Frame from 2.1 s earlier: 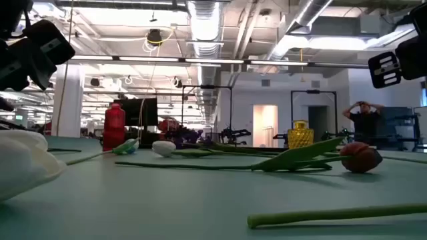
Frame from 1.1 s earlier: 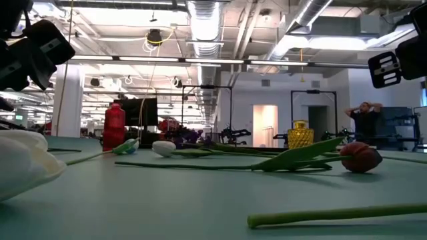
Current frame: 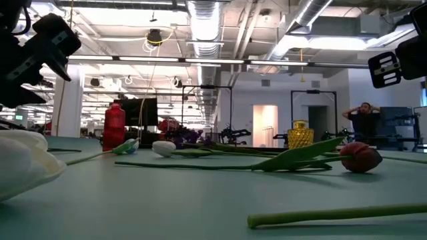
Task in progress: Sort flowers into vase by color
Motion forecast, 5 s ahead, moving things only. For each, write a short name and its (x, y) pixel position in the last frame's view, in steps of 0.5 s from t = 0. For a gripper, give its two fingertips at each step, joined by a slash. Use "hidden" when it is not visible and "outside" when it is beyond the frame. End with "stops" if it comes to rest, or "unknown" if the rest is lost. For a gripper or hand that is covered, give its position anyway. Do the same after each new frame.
red tulip: (357, 154) (357, 154) (357, 154) (357, 154) (357, 154) (357, 154) (357, 154) (357, 154) (357, 154) (357, 154) (305, 92)
robot's left gripper: (65, 82)/(43, 101) (71, 84)/(48, 101) (101, 69)/(88, 86) (116, 61)/(115, 67) (135, 53)/(130, 52) (108, 2)/outside (131, 17)/(119, 1) (135, 34)/(127, 21) (135, 44)/(126, 32) (135, 50)/(127, 38) (136, 52)/(129, 40)
robot's right gripper: (405, 57)/(397, 60) (404, 54)/(396, 56) (353, 36)/(350, 38) (331, 55)/(330, 56) (316, 50)/(315, 51) (312, 79)/(311, 81) (336, 102)/(337, 103) (362, 128)/(374, 125) (372, 154)/(383, 148) (381, 164)/(389, 161) (355, 130)/(356, 130)

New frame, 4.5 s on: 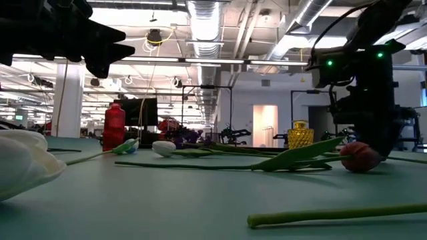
red tulip: (357, 154) (302, 87) (246, 21) hidden (146, 20) (137, 31) (136, 39) (135, 46) (135, 56) (136, 69) (130, 74)
robot's left gripper: (135, 50)/(127, 38) (136, 52)/(129, 40) (134, 74)/(131, 67) (113, 96)/(114, 91) (108, 103)/(108, 98) (106, 105)/(107, 99) stops
robot's right gripper: (381, 163)/(388, 161) (351, 126)/(352, 126) (248, 38)/(248, 39) (181, 8)/(181, 8) (138, 26)/(138, 26) (133, 40)/(133, 40) (133, 50)/(133, 50) (129, 60)/(130, 61) (123, 62)/(124, 63) (120, 74)/(128, 79) (123, 82)/(133, 88)

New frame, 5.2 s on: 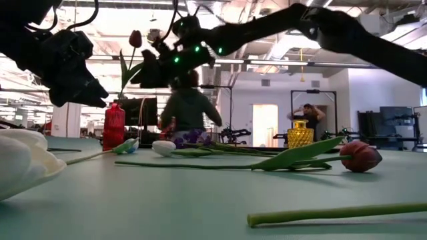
red tulip: (274, 161) (274, 161) (274, 161) (274, 161) (274, 161) (274, 161) (279, 160) (259, 122) (243, 93) hidden (217, 157)
robot's left gripper: (105, 106)/(107, 98) (105, 105)/(107, 98) (110, 100)/(109, 89) (171, 100)/(164, 95) (241, 138)/(239, 139) (244, 173)/(242, 177) (225, 182)/(225, 182) (226, 128)/(226, 128) (200, 64)/(200, 64) (180, 3)/(180, 3) (187, 62)/(186, 60)
robot's right gripper: (131, 81)/(140, 86) (198, 86)/(201, 91) (250, 80)/(251, 87) (283, 62)/(279, 78) (318, 79)/(307, 90) (331, 76)/(316, 84) (327, 74)/(315, 84) (316, 64)/(307, 78) (295, 64)/(292, 76) (286, 70)/(286, 79) (286, 73)/(287, 82)

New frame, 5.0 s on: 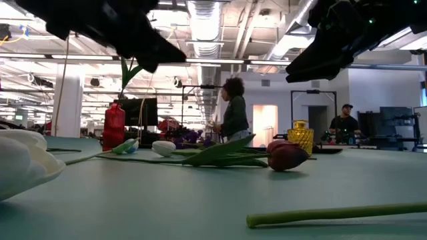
red tulip: (217, 157) (217, 157) (217, 157) (218, 157) (216, 155) (213, 125) (216, 50) (217, 9) (220, 2) stops
robot's left gripper: (187, 62)/(186, 60) (198, 138)/(189, 142) (182, 162)/(172, 167) (184, 164)/(177, 165) (181, 181)/(177, 182) (190, 137)/(190, 137) (212, 54)/(212, 54) outside outside stops
robot's right gripper: (286, 73)/(287, 82) (290, 76)/(290, 85) (293, 78)/(292, 87) (292, 77)/(292, 87) (293, 76)/(293, 87) (293, 76)/(293, 87) (292, 74)/(291, 85) (262, 52)/(263, 64) (214, 21)/(215, 38) (206, 23)/(208, 37) (207, 32)/(207, 34)

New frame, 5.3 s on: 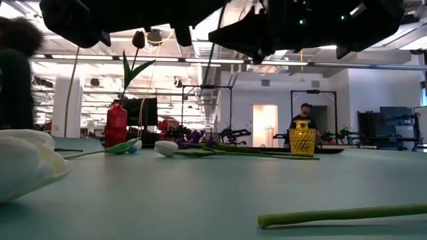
red tulip: (223, 5) (230, 8) (230, 13) (230, 15) (222, 7) (161, 3) (134, 7) (128, 20) (122, 33) (123, 60) (124, 65)
robot's left gripper: outside (233, 19)/(235, 6) (234, 28)/(235, 19) (234, 27)/(235, 27) (224, 11)/(224, 11) (164, 1)/(164, 1) (137, 13)/(137, 13) (124, 26)/(124, 26) (123, 42)/(123, 42) (126, 58)/(126, 58) (126, 68)/(126, 68)
robot's right gripper: (209, 38)/(209, 39) (220, 50)/(220, 51) (221, 55)/(221, 55) (222, 55)/(222, 57) (224, 53)/(224, 62) (224, 54)/(224, 64) (227, 66)/(227, 74) (226, 75)/(228, 82) (229, 82)/(231, 87) stops

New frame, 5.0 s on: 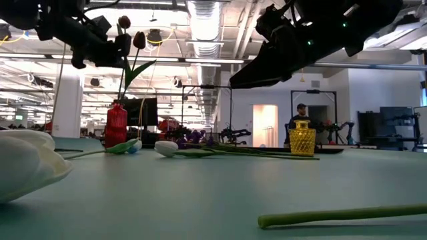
red tulip: (124, 65) (126, 75) (126, 81) (128, 82) (131, 82) stops
purple flower sprig: (218, 143) (218, 143) (218, 143) (218, 143) (218, 143) (218, 143) (218, 143) (216, 136) (212, 99) (205, 22) (205, 3)
robot's left gripper: (126, 68)/(126, 68) (128, 80)/(128, 80) (126, 88)/(126, 88) (120, 94)/(125, 93) (111, 90)/(117, 89) (96, 80)/(102, 78) (98, 80)/(102, 77) (99, 77)/(102, 73) (90, 71)/(90, 65) (116, 58)/(113, 50) (169, 30)/(167, 21)
robot's right gripper: (230, 83)/(231, 88) (230, 83)/(231, 88) (230, 83)/(231, 88) (230, 83)/(231, 88) (231, 93)/(234, 97) (253, 124)/(258, 123) (267, 162)/(269, 159) (265, 152)/(265, 152) (252, 112)/(252, 112) (231, 57)/(231, 57) (209, 4)/(209, 5)

